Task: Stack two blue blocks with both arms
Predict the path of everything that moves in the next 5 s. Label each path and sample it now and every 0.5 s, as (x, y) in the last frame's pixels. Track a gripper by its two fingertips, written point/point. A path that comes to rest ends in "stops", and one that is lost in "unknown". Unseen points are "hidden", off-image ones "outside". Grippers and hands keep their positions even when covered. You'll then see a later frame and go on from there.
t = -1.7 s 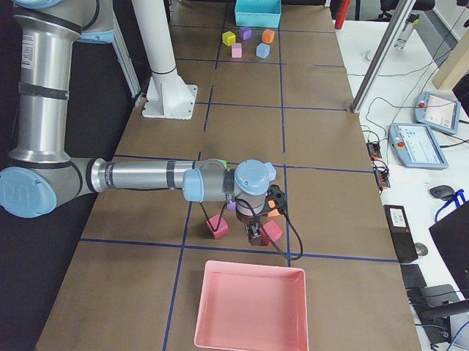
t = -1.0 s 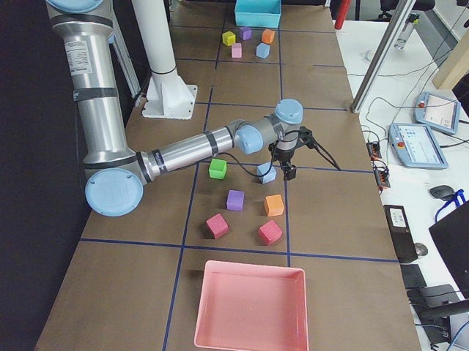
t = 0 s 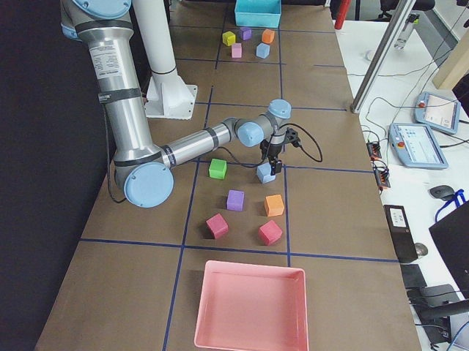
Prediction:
light blue block: (266, 173) (266, 173) (267, 165) (269, 141) (271, 117) (270, 109) (268, 105) (265, 101) stops
robot's left gripper: outside/(249, 1) outside/(249, 1) outside/(249, 1) outside/(249, 1) outside/(249, 1) outside/(249, 1) outside/(249, 1) outside/(249, 1) outside/(250, 1) outside outside/(265, 2)
robot's right gripper: (264, 160)/(273, 175) (261, 171)/(269, 185) (263, 169)/(268, 178) (265, 156)/(270, 165) (269, 114)/(270, 122) (267, 96)/(267, 102) (265, 96)/(264, 105) (268, 88)/(268, 99) (280, 84)/(280, 96) (296, 119)/(302, 135) (278, 185)/(290, 206)

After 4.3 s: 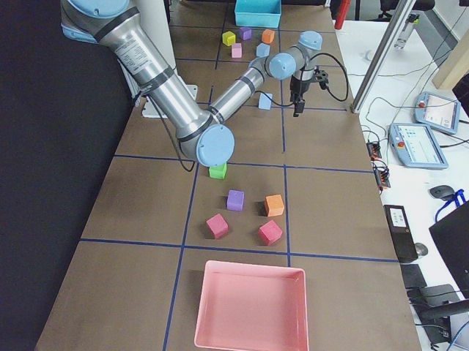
light blue block: (263, 50) (263, 50) (263, 50) (263, 50) (263, 50) (263, 50) (263, 51) (262, 51) (268, 59) (274, 68) (274, 76)
robot's left gripper: outside outside (269, 8)/(265, 13) (268, 29)/(263, 35) (268, 42)/(262, 47) (265, 46)/(260, 52) (262, 49)/(258, 55) (262, 51)/(258, 56) (265, 53)/(262, 56) (272, 62)/(271, 66) (271, 83)/(270, 88)
robot's right gripper: (292, 104)/(296, 118) (289, 161)/(300, 180) (253, 215)/(263, 240) (243, 215)/(250, 240) stops

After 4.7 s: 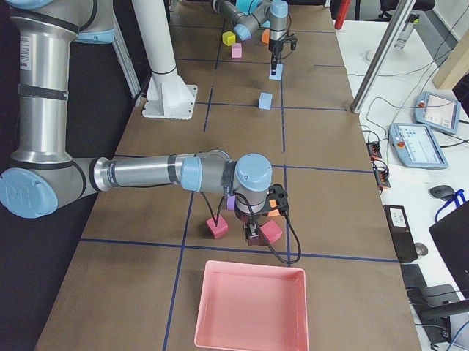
light blue block: (276, 72) (272, 80) (268, 89) stops
robot's left gripper: (273, 72)/(272, 77) (267, 88)/(266, 94) (264, 90)/(263, 96) (265, 86)/(262, 96) (272, 75)/(270, 84) (278, 47)/(274, 55) (269, 13)/(266, 18) (257, 1)/(256, 6) outside/(252, 4) stops

